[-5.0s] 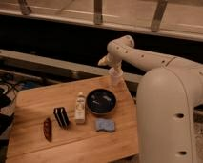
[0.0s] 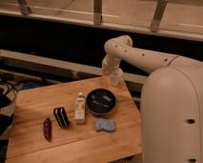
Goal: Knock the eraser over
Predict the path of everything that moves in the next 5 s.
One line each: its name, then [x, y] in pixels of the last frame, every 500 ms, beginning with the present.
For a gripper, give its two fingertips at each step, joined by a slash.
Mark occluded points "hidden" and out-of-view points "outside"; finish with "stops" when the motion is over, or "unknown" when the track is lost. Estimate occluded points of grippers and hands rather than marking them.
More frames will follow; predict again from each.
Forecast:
robot's right gripper: [100, 73]/[111, 76] [92, 82]/[112, 89] [88, 99]/[104, 105] [89, 99]/[100, 103] [77, 104]/[95, 109] [64, 112]/[84, 115] [68, 114]/[80, 115] [69, 116]/[73, 116] [67, 118]/[70, 118] [66, 120]/[68, 120] [65, 121]/[67, 121]

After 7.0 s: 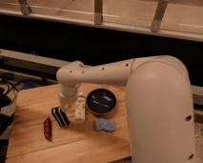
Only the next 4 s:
black and white striped eraser: [61, 117] [60, 117] [59, 117] [59, 117] [59, 117] [59, 117] [59, 116] [66, 120] [72, 123]
robot's right gripper: [65, 110]/[66, 110] [64, 113]/[66, 113] [63, 115]/[64, 115] [62, 117]/[64, 117] [61, 119]/[63, 119] [61, 120]/[62, 120] [60, 122]/[62, 121] [60, 123]/[62, 123] [60, 124]/[62, 124]

